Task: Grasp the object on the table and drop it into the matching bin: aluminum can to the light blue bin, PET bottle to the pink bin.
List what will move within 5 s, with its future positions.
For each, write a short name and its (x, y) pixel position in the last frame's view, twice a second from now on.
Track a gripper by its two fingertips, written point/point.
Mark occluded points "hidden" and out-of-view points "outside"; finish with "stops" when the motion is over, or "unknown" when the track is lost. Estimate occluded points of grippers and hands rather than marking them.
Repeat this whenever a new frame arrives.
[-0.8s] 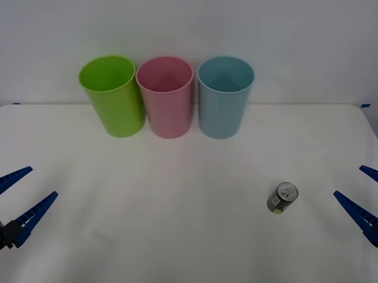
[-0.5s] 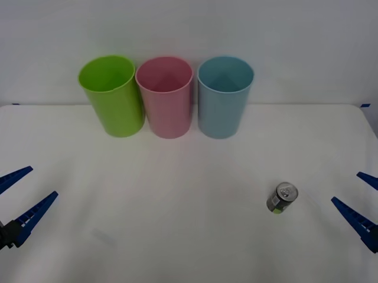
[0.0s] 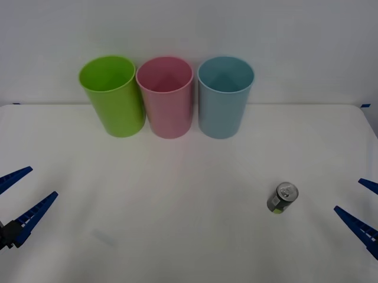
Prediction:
black aluminum can: (282, 198) (282, 198) (282, 198) (282, 198) (282, 198) (282, 198) (282, 198) (282, 198) (281, 198) (279, 197) (279, 191)
robot's right gripper: (340, 208)/(362, 183) (342, 231)/(364, 200) (328, 243)/(349, 212) (309, 240)/(330, 212) (290, 229)/(313, 203) (273, 218)/(296, 195) (261, 207)/(286, 186) (257, 203)/(281, 183) (260, 199)/(276, 186) (267, 193)/(268, 192) (267, 184)/(269, 182)

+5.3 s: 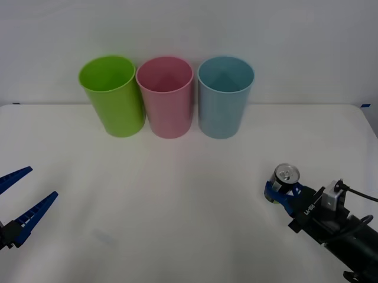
black aluminum can: (282, 183) (281, 153) (272, 109) (258, 75) (249, 55) (235, 47) (231, 46) hidden hidden hidden hidden
robot's right gripper: (271, 175)/(272, 173) (268, 147)/(270, 146) (258, 102)/(260, 101) (245, 68)/(247, 67) (239, 49)/(241, 48) (227, 42)/(229, 42) (223, 40)/(225, 40) (212, 44)/(237, 40) (215, 54)/(248, 46) (233, 82)/(266, 69) (266, 121)/(297, 101)

